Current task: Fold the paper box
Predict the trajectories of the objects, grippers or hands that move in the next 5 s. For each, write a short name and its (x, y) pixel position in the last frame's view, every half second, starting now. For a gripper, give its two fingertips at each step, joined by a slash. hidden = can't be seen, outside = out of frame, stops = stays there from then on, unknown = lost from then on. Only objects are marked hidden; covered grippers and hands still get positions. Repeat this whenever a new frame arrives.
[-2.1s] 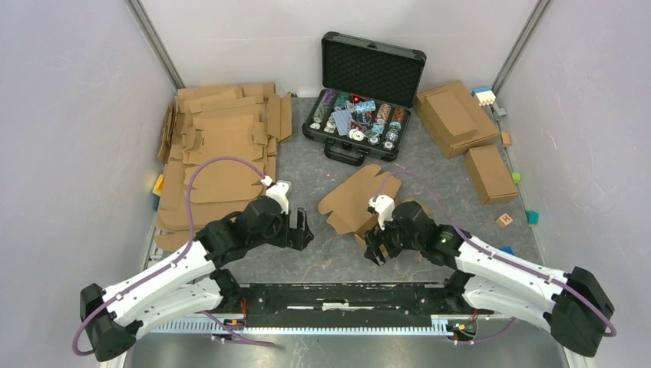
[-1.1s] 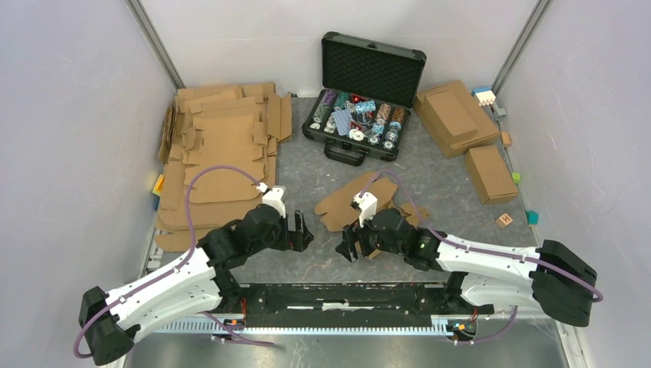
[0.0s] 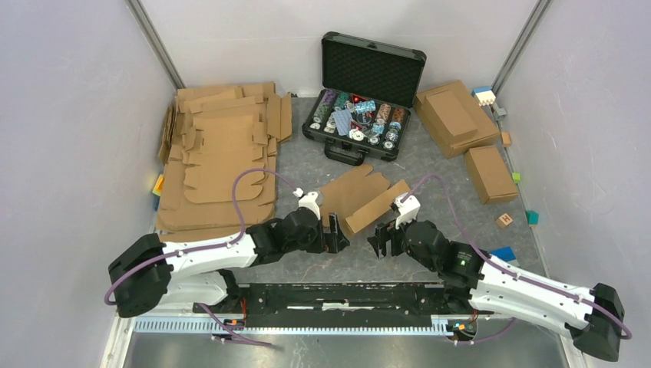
robot's left gripper: (325, 241)/(348, 242) (341, 219)/(346, 219) (353, 212)/(353, 212) (350, 215)/(350, 215) (345, 216)/(345, 216) (331, 218)/(337, 218) (317, 221)/(324, 220) (316, 224)/(322, 223) (319, 234)/(334, 234) (315, 223)/(337, 222) (342, 193)/(364, 202)
robot's right gripper: (368, 237)/(389, 226) (369, 233)/(390, 223) (372, 231)/(393, 221) (373, 230)/(394, 220) (373, 228)/(396, 218) (367, 217)/(381, 210) (373, 207)/(373, 207) (377, 213)/(377, 213) (386, 240)/(386, 240) (387, 240)/(387, 240) (390, 230)/(390, 230)

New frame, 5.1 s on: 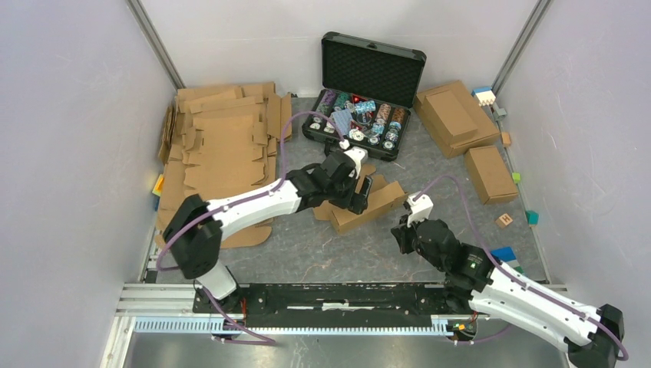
brown cardboard box with lid: (358, 198) (355, 202) (351, 207) (346, 212) (341, 217) (337, 220) (330, 226) (329, 228) (329, 235) (337, 234) (345, 233)
robot's left gripper: (344, 196)/(365, 205) (360, 212)/(368, 216) (362, 241)/(364, 242) (345, 255)/(346, 257) (339, 263)/(341, 265) (341, 269)/(342, 271) (341, 272)/(341, 272) (340, 266)/(345, 275) (334, 248)/(349, 259) (306, 268)/(327, 273) (317, 271)/(326, 272)
robot's right gripper: (392, 229)/(392, 229) (398, 225)/(398, 225) (401, 223)/(406, 222) (390, 231)/(410, 224) (385, 230)/(402, 227) (380, 232)/(394, 233) (375, 239)/(386, 238) stops

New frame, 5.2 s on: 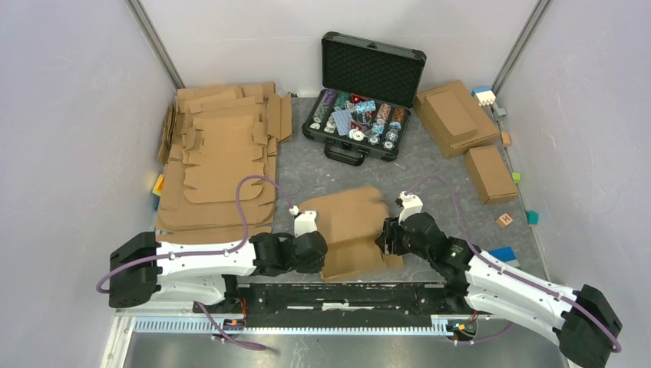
brown cardboard box with lid: (349, 233) (349, 226) (345, 215) (345, 208) stops
robot's left gripper: (319, 262)/(322, 262) (314, 245)/(314, 245) (306, 230)/(306, 230) (306, 223)/(306, 223) (309, 217)/(309, 217) (308, 218)/(308, 218) stops
robot's right gripper: (376, 240)/(390, 237) (377, 245)/(397, 238) (375, 248)/(395, 240) (375, 250)/(393, 242) (372, 240)/(388, 239) (369, 232)/(396, 230) (370, 233)/(395, 231) (388, 230)/(414, 229) (382, 238)/(406, 233) (372, 248)/(372, 248) (370, 246)/(370, 246)

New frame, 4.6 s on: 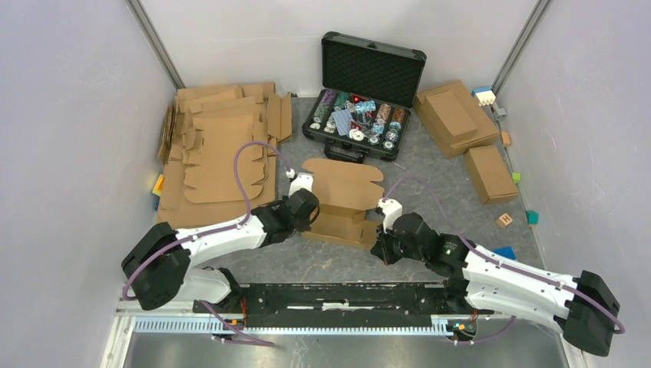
robot's right gripper: (371, 250)/(371, 250) (367, 241)/(367, 241) (360, 229)/(360, 229) (373, 239)/(397, 235) (362, 234)/(383, 240) (359, 232)/(378, 239) (366, 232)/(386, 240) (362, 228)/(379, 236) (358, 228)/(374, 235) (365, 225)/(378, 232) (363, 224)/(375, 230)

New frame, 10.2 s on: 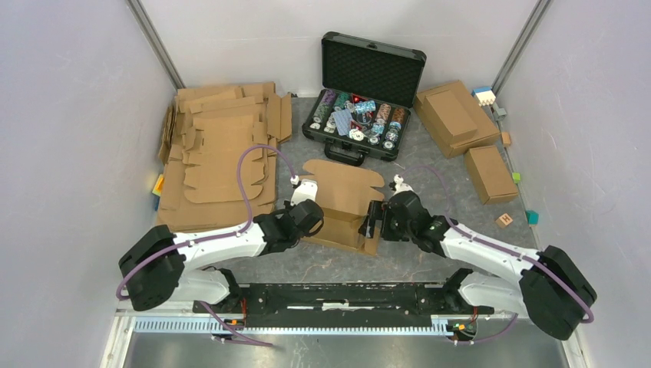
brown cardboard box with lid: (342, 205) (341, 205) (340, 205) (339, 205) (340, 206) (340, 205) (333, 195) (334, 196) stops
robot's right gripper: (361, 230)/(384, 232) (371, 231)/(387, 232) (383, 233)/(383, 233) (372, 225)/(372, 225) (350, 220)/(363, 219) (356, 222)/(376, 219) (397, 227)/(397, 227) (376, 229)/(376, 229) (367, 226)/(367, 226) (364, 224)/(366, 224) (357, 230)/(368, 228)

